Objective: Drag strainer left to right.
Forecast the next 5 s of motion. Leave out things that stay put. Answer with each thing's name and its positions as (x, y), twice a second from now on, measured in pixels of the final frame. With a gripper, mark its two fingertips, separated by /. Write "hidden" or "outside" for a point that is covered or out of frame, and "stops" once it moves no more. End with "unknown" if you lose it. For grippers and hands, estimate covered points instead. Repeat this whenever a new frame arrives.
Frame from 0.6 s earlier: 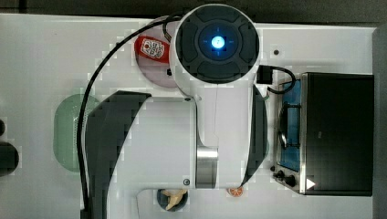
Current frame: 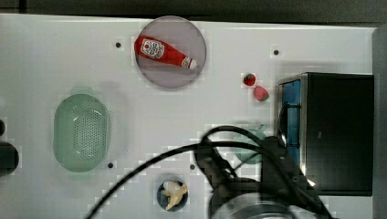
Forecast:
green oval strainer: (82, 132) (82, 132) (82, 132) (83, 132) (87, 134) (101, 134) (119, 132) (137, 130) (161, 130) (186, 131) (199, 131)
gripper: (239, 196)/(207, 151) (124, 148)/(99, 114) (73, 167)/(65, 137) (74, 151)/(68, 123) (108, 153)/(107, 128) (114, 141)/(114, 116) (124, 137)/(124, 113) (155, 147)/(157, 123) (176, 144)/(177, 120) (200, 144)/(202, 120) (213, 143)/(215, 119)

